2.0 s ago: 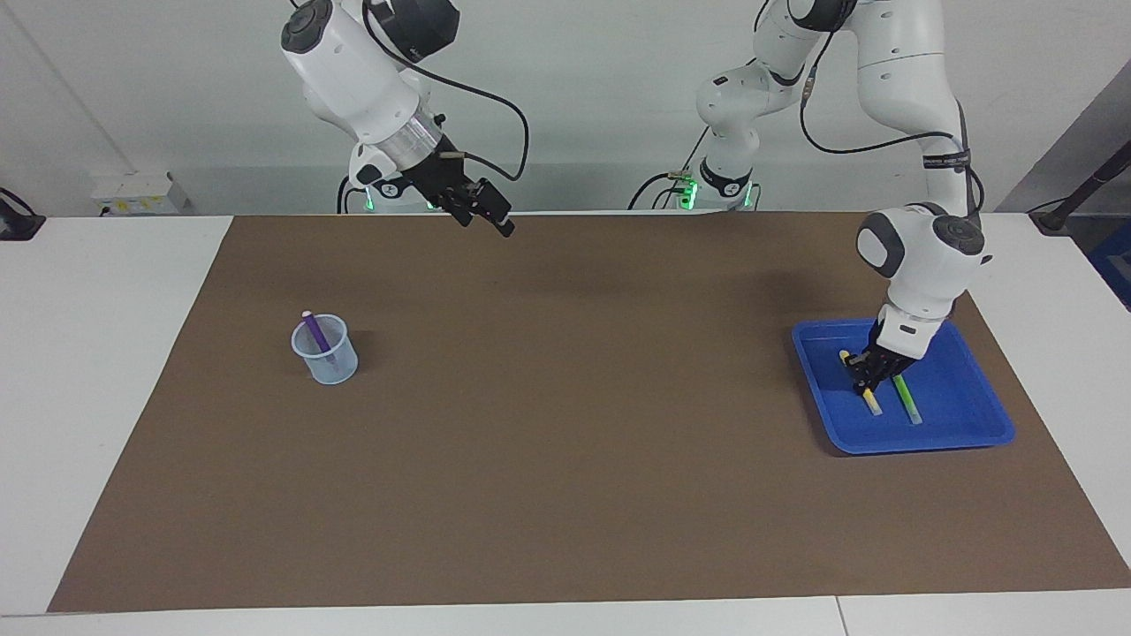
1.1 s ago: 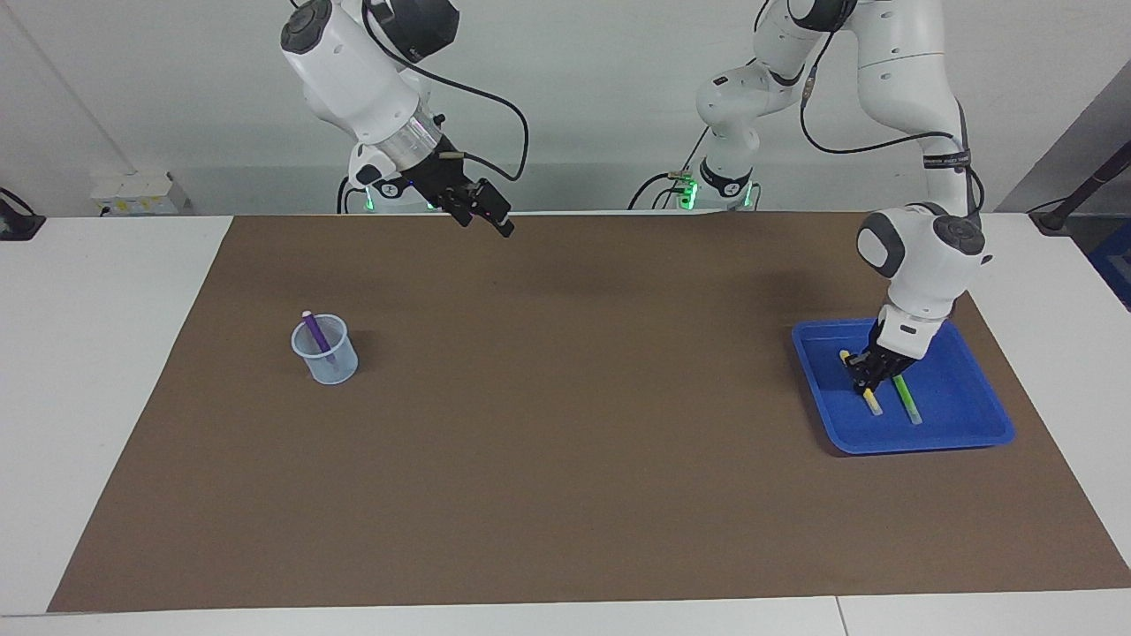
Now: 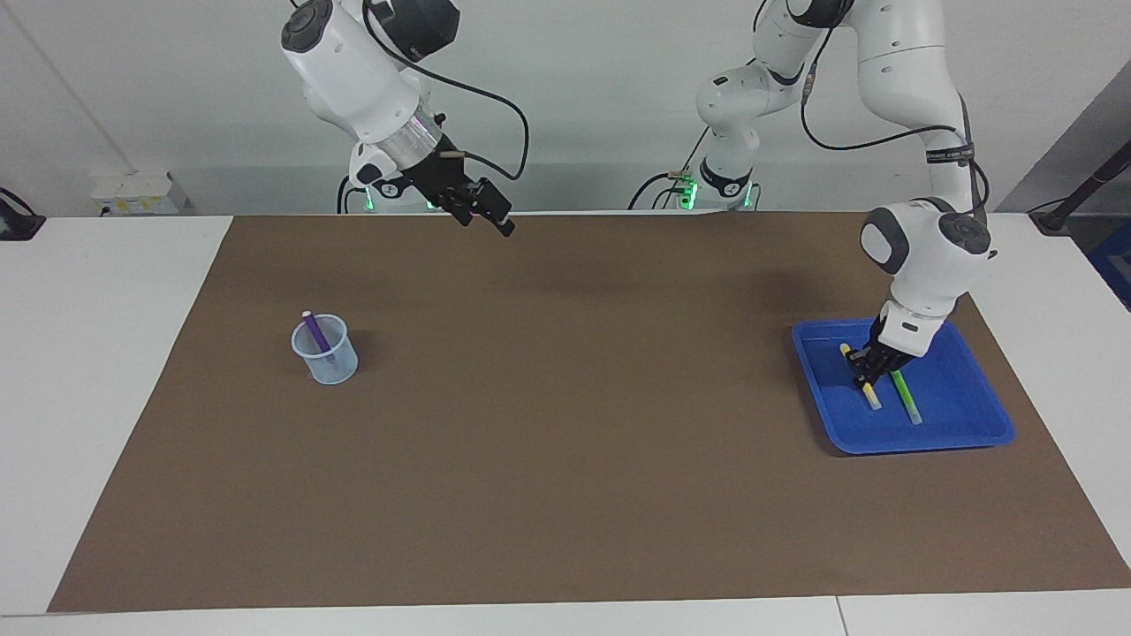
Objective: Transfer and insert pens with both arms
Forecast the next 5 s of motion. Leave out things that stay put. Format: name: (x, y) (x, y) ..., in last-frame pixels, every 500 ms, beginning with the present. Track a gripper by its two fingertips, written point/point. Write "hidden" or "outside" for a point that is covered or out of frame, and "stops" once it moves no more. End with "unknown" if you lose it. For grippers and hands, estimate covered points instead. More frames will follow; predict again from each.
yellow pen: (861, 376) (865, 362) (864, 336) (854, 306) (843, 276) (822, 256) (814, 252) (788, 242) (739, 230) (699, 214) (680, 204)
robot's left gripper: (862, 384)/(870, 383) (868, 370)/(876, 369) (865, 345)/(874, 344) (859, 306)/(868, 303) (837, 276)/(846, 273) (823, 265)/(831, 261) (818, 260)/(822, 254) (803, 254)/(802, 247) (749, 239)/(748, 232) (710, 224)/(709, 217) (680, 207)/(678, 200)
robot's right gripper: (470, 221)/(509, 231) (470, 221)/(509, 231) (470, 220)/(509, 231) (470, 220)/(509, 231) (470, 220)/(509, 231) (470, 220)/(509, 231) (470, 220)/(509, 231) (470, 220)/(509, 231) (471, 220)/(509, 231) (500, 209)/(540, 216) (545, 192)/(586, 195)

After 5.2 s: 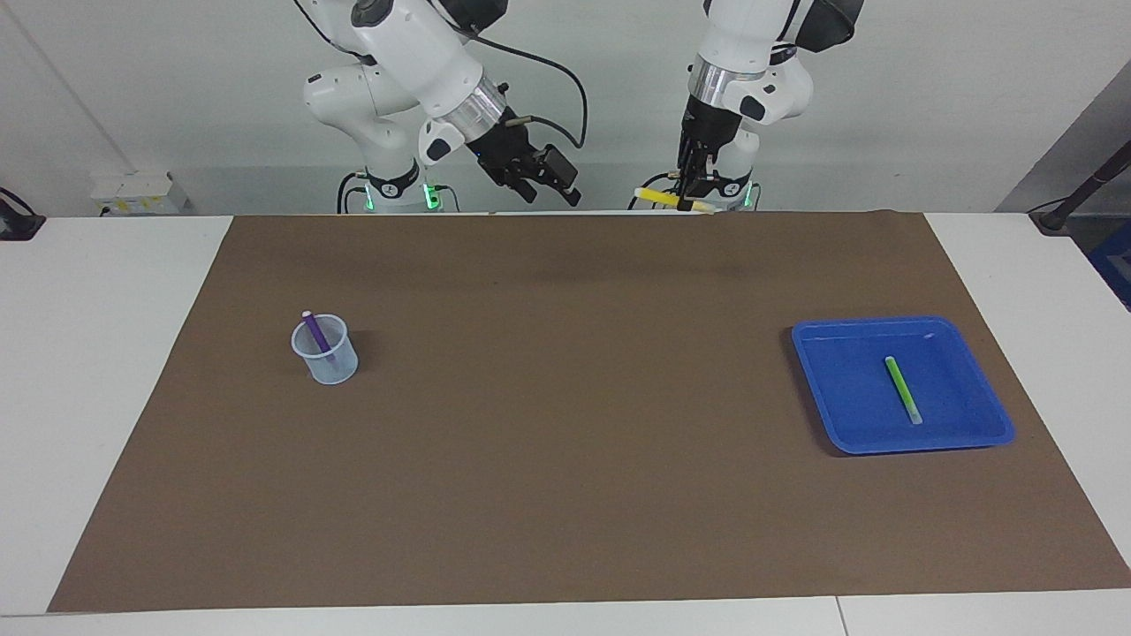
yellow pen: (675, 201) (661, 187) (656, 183) (650, 178) stops
robot's left gripper: (673, 201)/(670, 194) (671, 197)/(668, 190) (663, 191)/(660, 185) (658, 188)/(656, 181) stops
robot's right gripper: (551, 188)/(592, 191) (565, 178)/(606, 181) (585, 169)/(627, 168) (604, 167)/(644, 165) (605, 172)/(641, 171) (608, 175)/(640, 174) (615, 178)/(636, 178) (617, 173)/(642, 173) (621, 175)/(638, 175) stops

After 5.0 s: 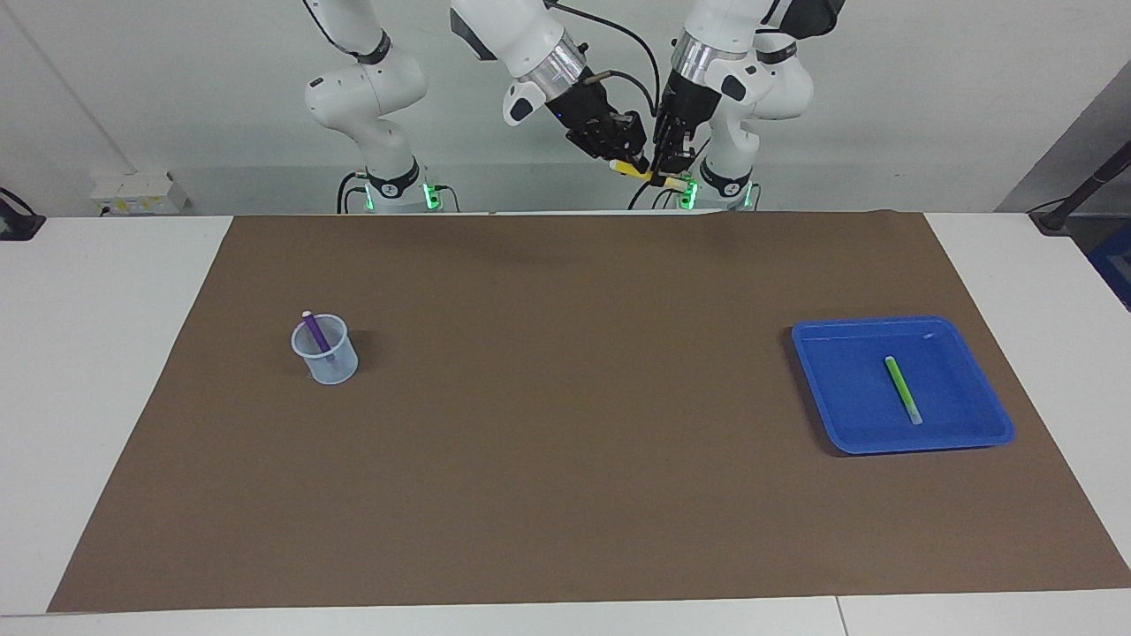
yellow pen: (649, 177) (648, 177) (647, 175) (647, 175) (647, 175) (647, 175) (639, 179) (618, 187) (568, 203) (491, 225) (414, 238)
robot's left gripper: (657, 185)/(655, 178) (656, 185)/(654, 178) (656, 184)/(654, 178) (655, 184)/(653, 177) (655, 184)/(653, 177) (655, 185)/(652, 176) (656, 189)/(649, 165) (654, 189)/(648, 153) (669, 187)/(698, 163) (800, 200)/(847, 189) (876, 192)/(928, 186)
robot's right gripper: (627, 169)/(645, 169) (624, 173)/(641, 173) (624, 176)/(638, 176) (627, 175)/(636, 175) (627, 175)/(636, 175) (627, 175)/(636, 175) (625, 177)/(635, 176) (601, 189)/(612, 187) (549, 209)/(561, 206) (473, 234)/(486, 231) (412, 244)/(425, 240)

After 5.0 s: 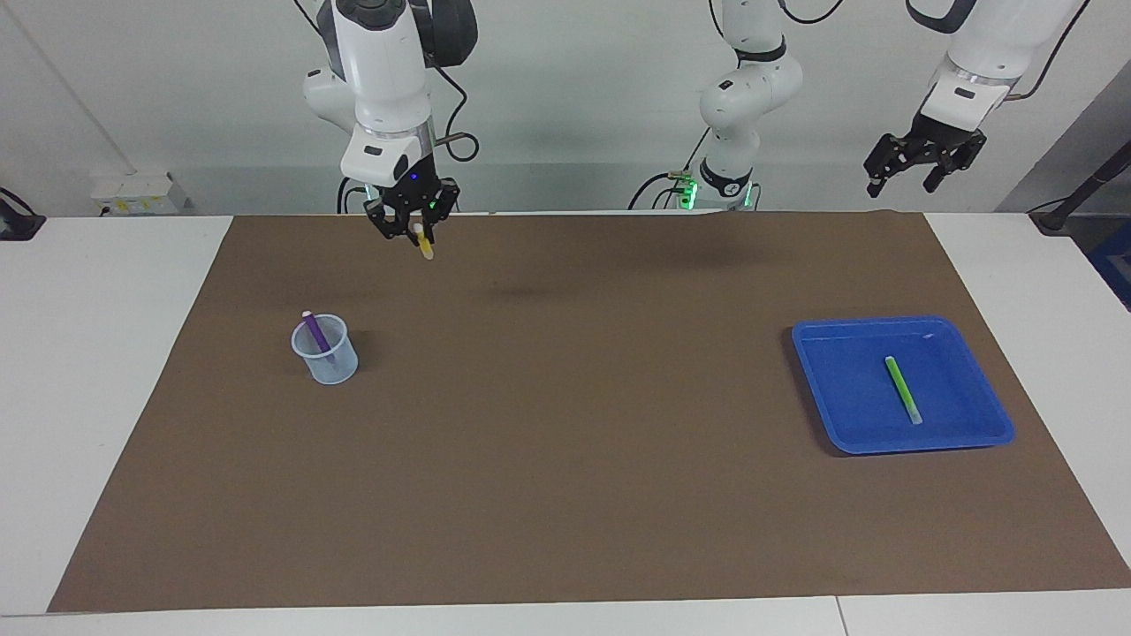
yellow pen: (421, 235) (349, 268) (332, 307) (324, 328) (330, 333) (337, 338) (328, 336) stops
robot's left gripper: (873, 192)/(926, 186) (878, 202)/(931, 196) (879, 222)/(929, 216) (887, 246)/(934, 241) (889, 282)/(933, 277) (889, 312)/(932, 308) (893, 332)/(935, 327) (894, 353)/(930, 349) (908, 369)/(946, 364) (905, 387)/(942, 382) (900, 390)/(936, 384)
robot's right gripper: (418, 242)/(431, 238) (345, 271)/(357, 265) (326, 312)/(337, 305) (316, 322)/(328, 315) (320, 334)/(331, 327) (291, 327)/(333, 304) (273, 269)/(328, 242) (311, 234)/(368, 211) (357, 221)/(412, 211) (362, 228)/(416, 220) (362, 228)/(416, 220)

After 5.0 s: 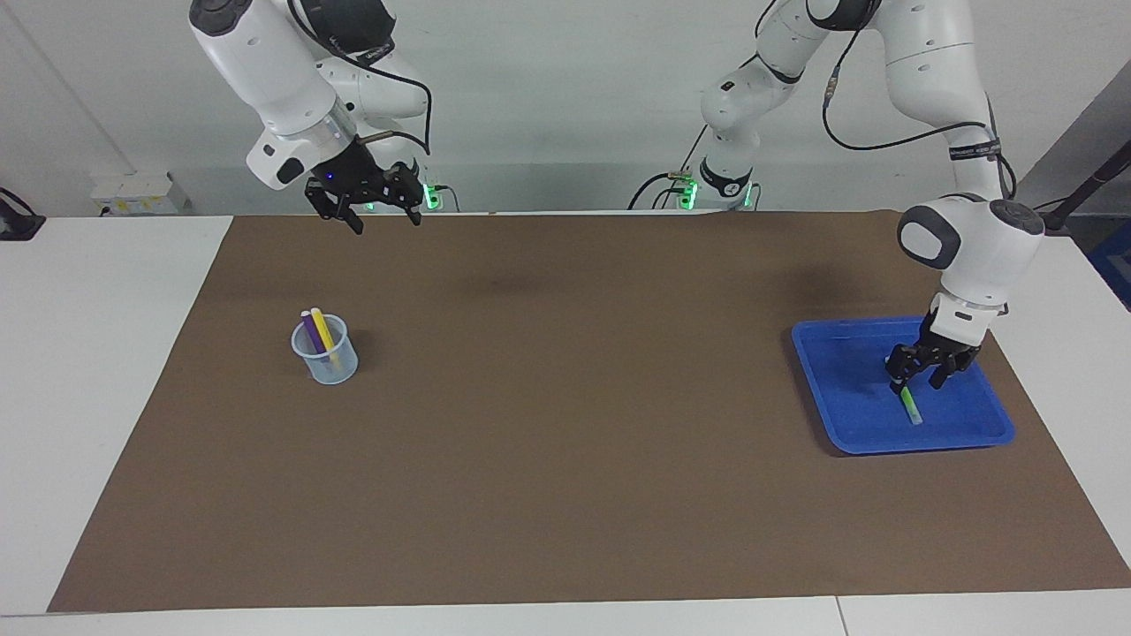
robot's left gripper: (900, 389)/(936, 384) (896, 395)/(931, 390) (893, 399)/(927, 393) (893, 400)/(923, 394) (899, 400)/(921, 396) (905, 400)/(918, 398) (908, 400)/(915, 399) (908, 400)/(915, 399) (908, 400)/(915, 399) (904, 398)/(912, 397) (902, 391)/(910, 389)

